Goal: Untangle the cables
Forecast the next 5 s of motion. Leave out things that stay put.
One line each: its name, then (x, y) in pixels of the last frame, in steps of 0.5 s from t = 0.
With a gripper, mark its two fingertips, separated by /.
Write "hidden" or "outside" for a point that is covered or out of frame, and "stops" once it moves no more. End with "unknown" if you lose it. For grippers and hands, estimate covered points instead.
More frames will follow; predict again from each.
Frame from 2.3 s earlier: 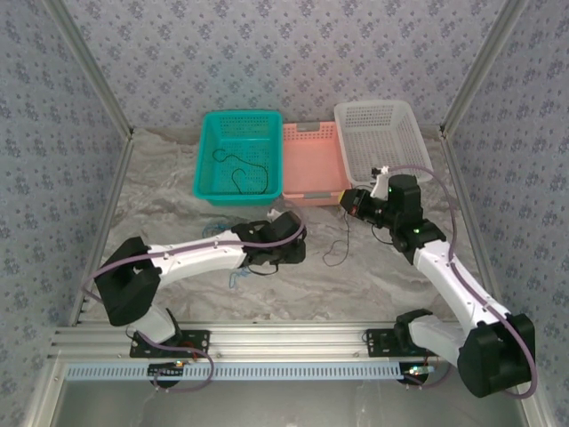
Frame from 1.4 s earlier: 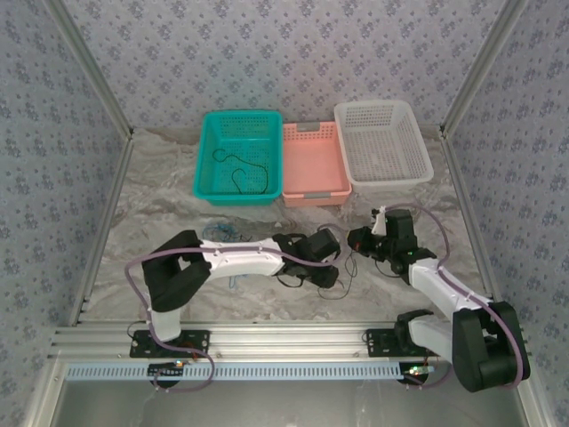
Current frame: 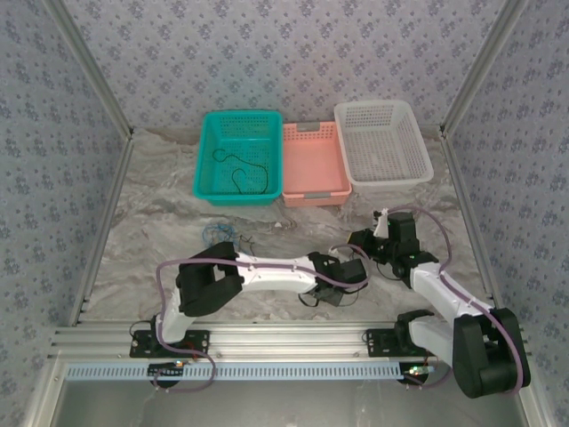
black cable: (349, 285) (321, 254) (292, 224) (249, 174) (233, 152) (242, 155) (254, 149) (256, 144) (259, 139) (263, 132) (268, 126)
robot's left gripper: (325, 290)/(325, 290) (301, 270)/(301, 270) (257, 178)/(257, 178) (201, 92)/(201, 92) (195, 77)/(195, 77) (212, 100)/(212, 100) (228, 122)/(228, 122) (223, 117)/(223, 117) (221, 113)/(221, 113) (231, 6)/(231, 6) (220, 7)/(220, 7)
robot's right gripper: (347, 239)/(348, 239) (348, 239)/(348, 239) (321, 244)/(322, 244) (249, 172)/(250, 172) (234, 161)/(234, 162) (235, 147)/(237, 148) (246, 152)/(262, 161) (261, 145)/(279, 155) (292, 164)/(306, 171) (285, 157)/(306, 163) (282, 156)/(306, 156)

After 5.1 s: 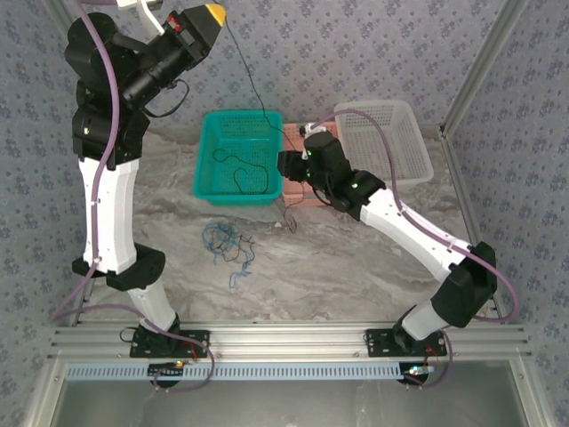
black cable: (269, 125) (247, 109) (235, 117) (253, 143) (257, 150) (245, 162) stops
black cable: (234, 245) (234, 245) (234, 245) (234, 245) (234, 245) (234, 245) (234, 245) (234, 245) (234, 245) (234, 245) (245, 241)
robot's left gripper: (220, 11)/(220, 11) (213, 34)/(213, 34) (205, 67)/(205, 67) (218, 99)/(218, 99) (214, 108)/(214, 108) (215, 113)/(215, 113) (214, 130)/(239, 120) (177, 167)/(200, 151) (215, 253)/(227, 245) (220, 258)/(233, 250) (215, 249)/(215, 249)
robot's right gripper: (283, 156)/(298, 156) (258, 131)/(258, 131) (241, 133)/(242, 133) (250, 151)/(268, 156) (259, 143)/(284, 146) (250, 160)/(277, 167) (264, 155)/(295, 159) (270, 222)/(288, 221) (242, 243)/(260, 239) (246, 240)/(254, 236) (281, 239)/(281, 239)

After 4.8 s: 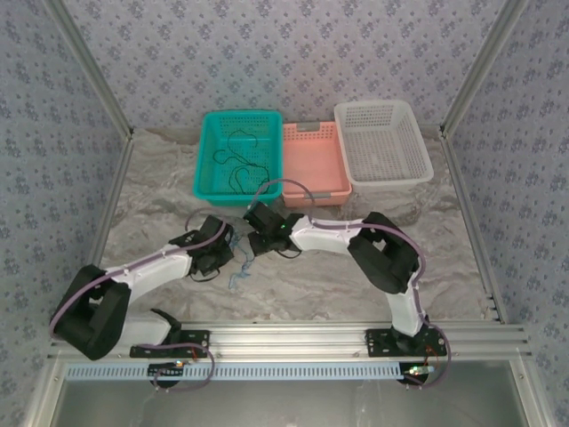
black cable: (234, 245) (261, 235) (282, 228) (288, 230) (286, 233) (285, 232) (285, 233) (286, 235) (287, 237) (289, 240) (290, 242)
blue cable: (231, 248) (246, 242) (258, 237) (266, 238) (272, 241) (275, 241) (278, 242) (280, 243) (286, 243) (295, 243) (299, 245)
yellow cable: hidden hidden (238, 230) (247, 229) (251, 230) (252, 232) (257, 235) (261, 238) (264, 239) hidden hidden
robot's left gripper: (221, 256)/(221, 256) (204, 239)/(204, 239) (200, 234)/(200, 234) (211, 231)/(211, 231) (230, 235)/(230, 235) (240, 236)/(240, 236) (251, 241)/(251, 241) (256, 243)/(256, 243) (231, 238)/(249, 235) (259, 241)/(269, 237) (268, 250)/(281, 252)
robot's right gripper: (260, 240)/(260, 240) (310, 235)/(311, 235) (353, 226)/(353, 226) (361, 232)/(361, 232) (332, 240)/(351, 243) (280, 233)/(298, 237) (255, 221)/(264, 230) (253, 229)/(254, 231) (271, 227)/(271, 227) (279, 232)/(279, 232) (280, 235)/(281, 235)

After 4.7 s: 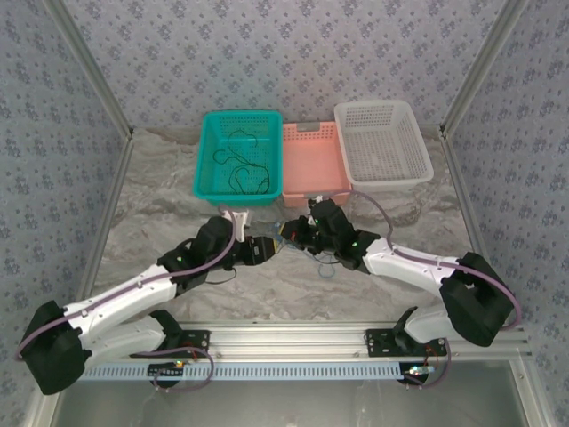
black cable: (290, 240) (290, 243) (286, 245) (278, 251) (274, 253) (271, 255) (269, 257) (276, 244) (266, 237) (254, 235) (247, 229)
blue cable: (297, 244) (300, 246) (299, 251) (292, 255) (289, 256) (288, 256) (291, 254) (322, 247) (329, 241) (355, 242) (360, 242)
yellow cable: hidden hidden (281, 255) (278, 257) (274, 261) (275, 266) (286, 266) (324, 234) (349, 224) (371, 220) (376, 228)
robot's left gripper: (266, 245)/(276, 244) (269, 254)/(281, 256) (270, 248)/(270, 248) (260, 250)/(262, 250) (252, 258)/(263, 257) (260, 255)/(262, 255) (254, 256)/(254, 256) (240, 254)/(240, 254) (206, 244)/(206, 244) (174, 248)/(174, 248) (200, 221)/(200, 221)
robot's right gripper: (281, 232)/(281, 232) (280, 236)/(281, 236) (284, 230)/(296, 240) (288, 260)/(296, 261) (282, 259)/(292, 261) (280, 257)/(285, 259) (292, 254)/(293, 254) (346, 227)/(347, 227) (371, 222)/(371, 222) (392, 221)/(392, 221) (376, 223)/(376, 223)

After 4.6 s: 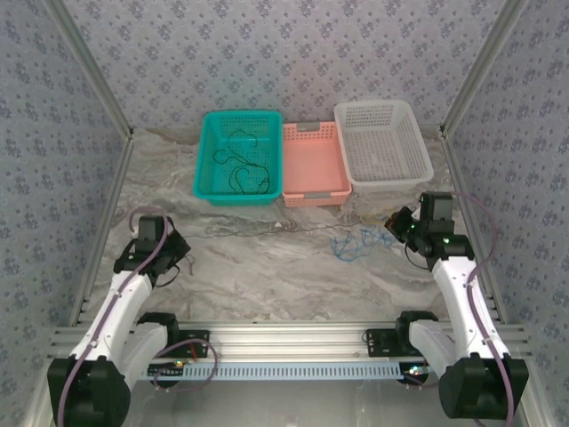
black cable: (252, 235) (246, 228) (241, 221) (236, 214) (253, 230) (270, 242) (275, 243) (279, 245) (279, 246) (279, 248) (280, 255)
yellow cable: (376, 220) (375, 230) (375, 239) (374, 249) stops
robot's left gripper: (179, 247)/(179, 247) (201, 214)/(201, 214) (155, 197)/(155, 197) (191, 168)/(191, 168) (236, 177)/(236, 177) (267, 224)/(267, 224) (271, 228)/(271, 228) (278, 236)/(278, 236) stops
robot's right gripper: (389, 221)/(390, 222) (374, 224)/(374, 224) (402, 244)/(402, 244) (370, 235)/(381, 244) (347, 233)/(365, 243) (300, 249)/(314, 257) (296, 257)/(305, 270) (296, 257)/(301, 265) (291, 257)/(294, 262) (288, 260)/(293, 268) (295, 263)/(295, 264)

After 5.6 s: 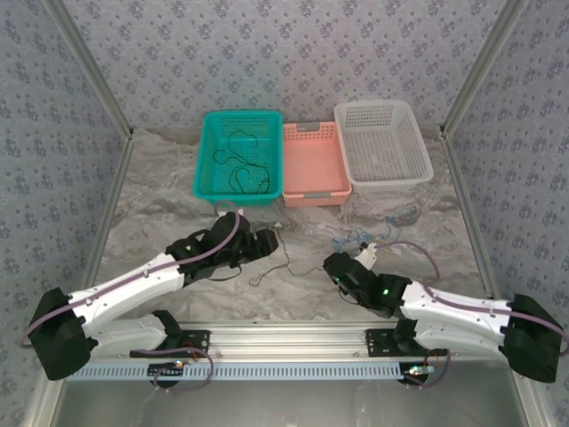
black cable: (281, 263) (295, 273) (298, 274) (300, 275) (284, 250) (263, 207) (241, 172) (233, 159) (239, 164) (244, 168) (244, 168)
robot's left gripper: (254, 249)/(274, 241) (234, 264)/(253, 260) (247, 247)/(259, 245) (251, 247)/(251, 247) (191, 218)/(191, 218) (187, 206)/(187, 206) (190, 165)/(190, 165) (213, 170)/(213, 170) (228, 176)/(228, 176) (212, 185)/(238, 170) (252, 206)/(273, 203)
robot's right gripper: (329, 259)/(329, 259) (351, 255)/(351, 256) (350, 246)/(350, 246) (354, 244)/(354, 244) (383, 238)/(383, 238) (323, 151)/(323, 151) (252, 84)/(253, 84) (259, 105)/(260, 106) (256, 111)/(266, 115) (277, 113)/(291, 117) (367, 187)/(383, 196)

